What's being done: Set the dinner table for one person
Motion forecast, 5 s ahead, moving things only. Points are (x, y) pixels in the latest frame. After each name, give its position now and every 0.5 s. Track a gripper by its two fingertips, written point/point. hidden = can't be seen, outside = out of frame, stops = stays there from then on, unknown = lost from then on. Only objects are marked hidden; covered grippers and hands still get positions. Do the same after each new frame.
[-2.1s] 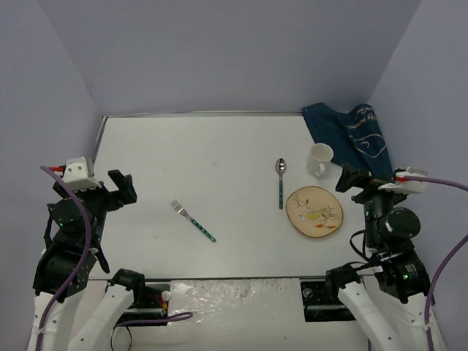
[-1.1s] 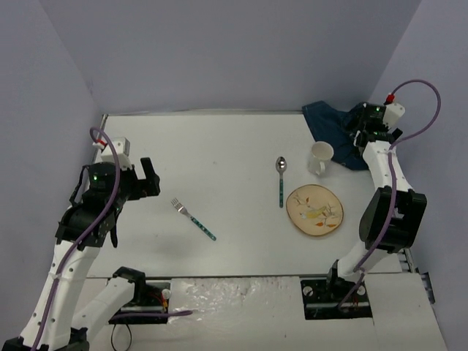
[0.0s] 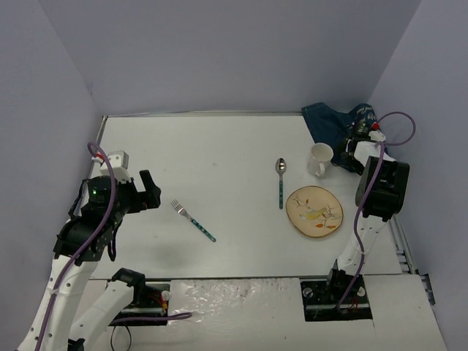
blue cloth placemat: (350, 139) (347, 137) (341, 131) (326, 99) (253, 106) (196, 151) (195, 152) (195, 152) (194, 152) (187, 152) (175, 153)
left gripper: (144, 171)/(101, 174) (144, 171)/(101, 174) (147, 169)/(103, 171) (143, 167)/(100, 172) (129, 167)/(87, 177) (120, 169)/(80, 183) (137, 173)/(103, 187) (155, 177)/(126, 192) (154, 184)/(135, 192) (145, 185)/(141, 188) (131, 182)/(127, 184)
right gripper: (344, 157)/(358, 165) (345, 158)/(350, 160) (348, 127)/(352, 129) (326, 78)/(330, 79) (242, 95)/(246, 95) (180, 189)/(201, 183) (209, 181)/(232, 175) (239, 168)/(261, 166) (245, 171)/(257, 169) (243, 174)/(248, 173) (228, 178)/(233, 177)

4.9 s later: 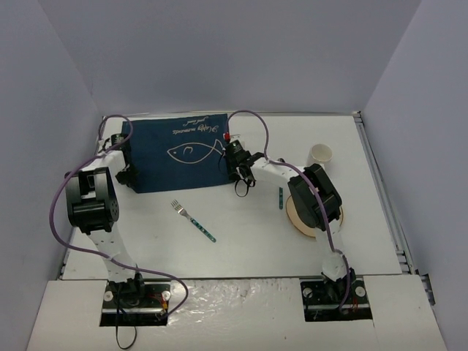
blue cloth placemat: (178, 153) (167, 154) stops
left gripper: (134, 183)/(130, 185) (122, 181)/(118, 183) (120, 179)/(113, 182) (121, 169)/(100, 177) (124, 165)/(97, 174) (112, 130)/(83, 144) (160, 152)/(127, 154) (241, 177)/(226, 182) (284, 189)/(293, 214) (288, 192)/(302, 217) (294, 215)/(297, 219)
right gripper: (231, 177)/(235, 176) (221, 181)/(225, 180) (219, 181)/(223, 181) (219, 181)/(223, 181) (217, 181)/(226, 181) (230, 166)/(262, 164) (281, 176)/(318, 180) (298, 181)/(336, 189) (301, 180)/(340, 188) stops

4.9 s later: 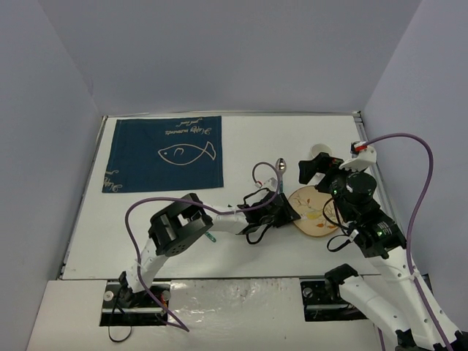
beige patterned plate: (315, 211) (308, 212) (248, 176) (194, 145) (153, 153) (154, 146) (157, 151) stops
left gripper: (296, 214)/(299, 218) (287, 216)/(289, 220) (231, 185)/(231, 189) (180, 159)/(178, 162) (143, 168)/(142, 171) (144, 161)/(143, 165) (147, 164)/(145, 168) (146, 156)/(142, 169) (120, 134)/(125, 165) (125, 148)/(103, 158) (136, 158)/(104, 161)
right gripper: (303, 181)/(341, 189) (303, 181)/(341, 189) (300, 174)/(339, 181) (298, 168)/(337, 174) (286, 169)/(324, 176) (282, 170)/(320, 176) (282, 171)/(320, 176) (284, 173)/(321, 179) (288, 175)/(325, 181) (300, 173)/(334, 178) (308, 171)/(331, 176)

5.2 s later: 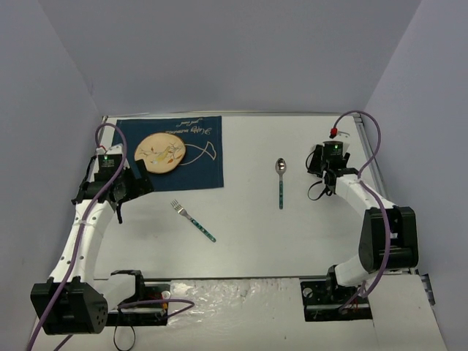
white mug: (320, 159) (317, 156) (307, 144) (257, 121) (216, 119) (211, 124) (205, 123) (207, 120) stops
left gripper: (140, 160)/(107, 162) (140, 160)/(107, 162) (141, 159)/(108, 162) (139, 154)/(106, 157) (138, 152)/(106, 155) (143, 156)/(110, 160) (143, 162)/(110, 165) (145, 163)/(112, 166) (146, 165)/(113, 168) stops
right gripper: (311, 171)/(328, 175) (313, 170)/(318, 171) (306, 159)/(311, 161) (262, 134)/(267, 132) (223, 128)/(226, 125) (217, 132)/(221, 129) (212, 131)/(216, 128) (213, 128)/(216, 126) (212, 127)/(217, 124) (210, 128)/(219, 124) (203, 126)/(227, 111)

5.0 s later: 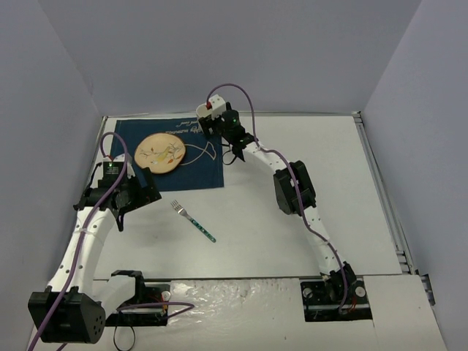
green-handled fork: (193, 221) (193, 221) (193, 221) (193, 221) (188, 222) (151, 185) (122, 154) (120, 159) (123, 161) stops
left gripper: (146, 168)/(113, 171) (158, 177)/(128, 181) (196, 208)/(167, 223) (207, 216)/(181, 234) (194, 223)/(185, 229) (154, 188)/(149, 190) (124, 159)/(120, 159) (122, 163)/(117, 162) (125, 165)/(119, 165) (125, 160)/(110, 159) (121, 145)/(94, 146)
right gripper: (203, 126)/(227, 111) (229, 131)/(263, 117) (265, 173)/(305, 167) (281, 190)/(323, 186) (281, 193)/(324, 189) (281, 195)/(324, 190) (280, 197)/(323, 189) (281, 202)/(323, 191) (281, 203)/(322, 192) (279, 201)/(320, 194) (275, 196)/(310, 193)

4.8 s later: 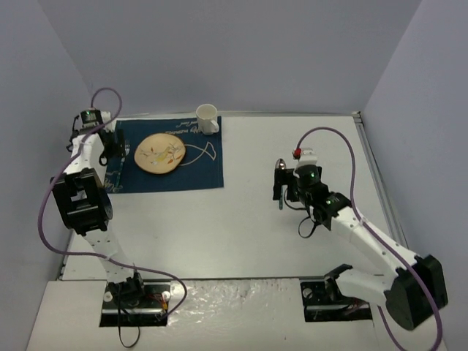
green-handled spoon: (281, 182) (281, 182) (281, 182) (269, 172) (235, 162) (203, 154) (202, 159) stops
left gripper: (121, 146)/(97, 146) (119, 142)/(86, 146) (124, 154)/(87, 158) (126, 160)/(89, 163) (125, 159)/(88, 163) (124, 157)/(86, 162) (125, 158)/(88, 162) (125, 158)/(88, 162) (125, 157)/(88, 162) (123, 155)/(85, 160) (112, 163)/(69, 170)
right gripper: (276, 198)/(314, 195) (274, 193)/(301, 191) (278, 193)/(287, 192) (267, 185)/(273, 185) (234, 176)/(239, 175) (201, 167)/(206, 167) (200, 171)/(205, 170) (202, 170)/(207, 169) (197, 170)/(215, 168) (195, 167)/(226, 164) (241, 157)/(284, 156)

